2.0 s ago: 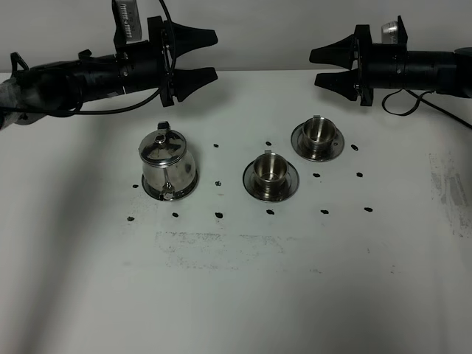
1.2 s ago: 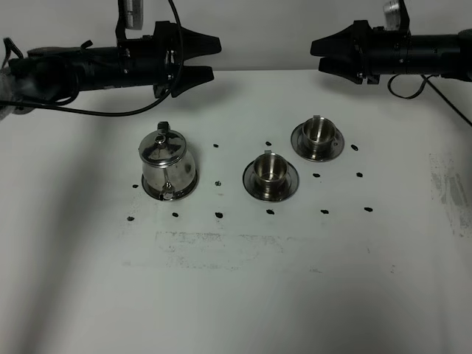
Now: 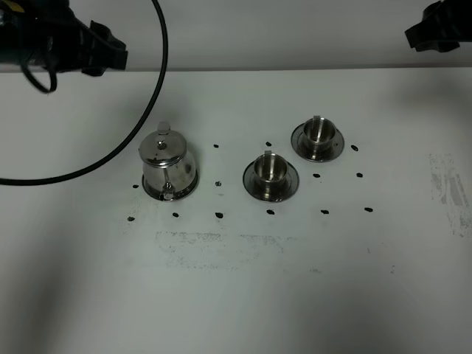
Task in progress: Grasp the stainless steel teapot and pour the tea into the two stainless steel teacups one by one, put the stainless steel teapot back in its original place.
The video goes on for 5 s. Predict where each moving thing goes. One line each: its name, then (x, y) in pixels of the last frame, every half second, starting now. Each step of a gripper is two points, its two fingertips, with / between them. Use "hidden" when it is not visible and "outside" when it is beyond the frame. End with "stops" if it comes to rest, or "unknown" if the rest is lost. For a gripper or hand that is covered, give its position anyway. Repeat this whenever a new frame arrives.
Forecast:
left gripper: (105, 66)/(98, 72) (87, 82)/(80, 88) (89, 83)/(82, 88) (96, 81)/(89, 86) (102, 78)/(94, 83) (104, 74)/(97, 79) (137, 66)/(129, 70) (179, 96)/(172, 97) (181, 121)/(174, 119) (171, 128)/(164, 126) (155, 132)/(148, 130)

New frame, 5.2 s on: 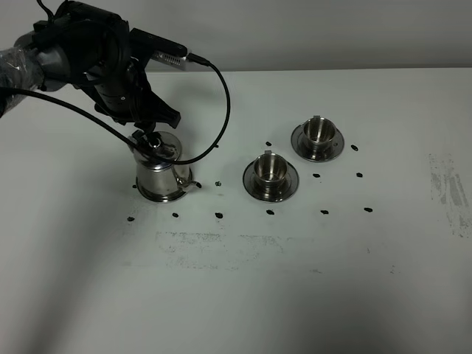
left gripper: (150, 133)/(143, 131) (132, 126)/(125, 123) (100, 125)/(92, 124) (103, 130)/(96, 133) (122, 139)/(115, 142) (122, 157)/(115, 160) (119, 176)/(112, 179) (103, 182)/(95, 182) (90, 180)/(80, 177) (102, 171)/(88, 167) (133, 185)/(117, 179)

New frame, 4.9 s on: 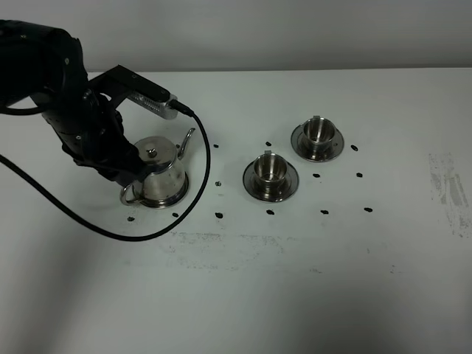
stainless steel teapot: (158, 169) (158, 169) (159, 167) (160, 168) (159, 170) (160, 169) (160, 169) (160, 162) (160, 144) (165, 128) (200, 115)
left gripper: (131, 185)/(116, 178) (139, 186)/(122, 180) (142, 186)/(125, 180) (143, 189)/(129, 184) (146, 195)/(136, 192) (148, 195)/(139, 193) (148, 193)/(140, 192) (146, 188)/(138, 186) (143, 170)/(135, 168) (144, 152)/(137, 150) (175, 131)/(169, 128)

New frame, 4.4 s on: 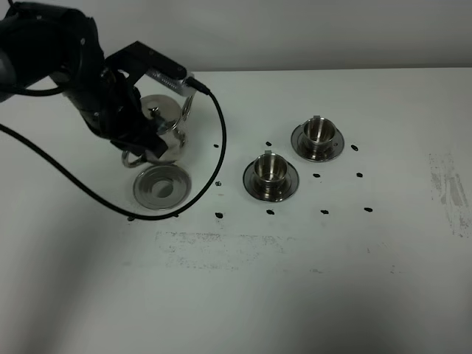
stainless steel teapot: (161, 129) (195, 116) (230, 104) (253, 97) (260, 92) (263, 91) (266, 92) (267, 88) (269, 85) stops
left gripper: (140, 155)/(133, 153) (171, 134)/(165, 131) (202, 113)/(198, 108) (224, 99)/(221, 93) (232, 88)/(230, 82) (236, 83)/(236, 77) (240, 82)/(240, 76) (243, 77)/(243, 72) (246, 74)/(247, 68) (248, 72)/(249, 66) (249, 71)/(251, 65)

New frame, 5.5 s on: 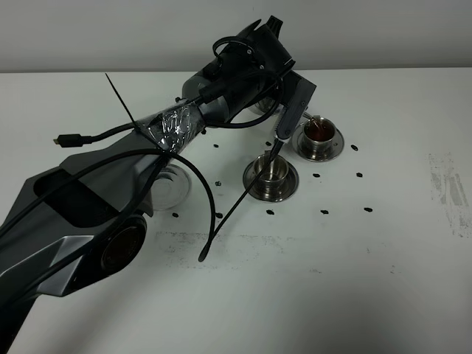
stainless steel teapot: (277, 88) (277, 88) (277, 89) (277, 89) (275, 91) (263, 94) (252, 96) (247, 111) (249, 120) (247, 117) (231, 115)
left gripper: (257, 74)/(259, 68) (257, 74)/(259, 68) (255, 76)/(256, 70) (253, 78)/(254, 72) (249, 83)/(249, 78) (240, 99)/(238, 94) (231, 114)/(226, 111) (229, 133)/(222, 130) (234, 142)/(227, 140) (232, 140)/(225, 137) (212, 138)/(204, 134)

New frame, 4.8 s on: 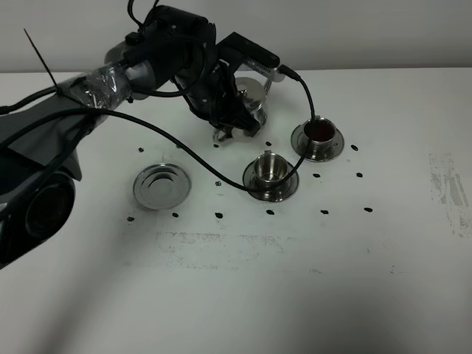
stainless steel teapot: (243, 110) (219, 120) (191, 139) (193, 146) (198, 140) (203, 134) (208, 127) (211, 119) (214, 116) (217, 114) (220, 113)
left gripper: (227, 133)/(220, 131) (195, 143)/(188, 138) (160, 146)/(156, 141) (161, 140)/(160, 134) (168, 131)/(168, 125) (175, 123)/(176, 116) (182, 114)/(184, 107) (186, 105)/(188, 98) (191, 100)/(194, 94) (196, 97)/(199, 90) (201, 94)/(204, 88)

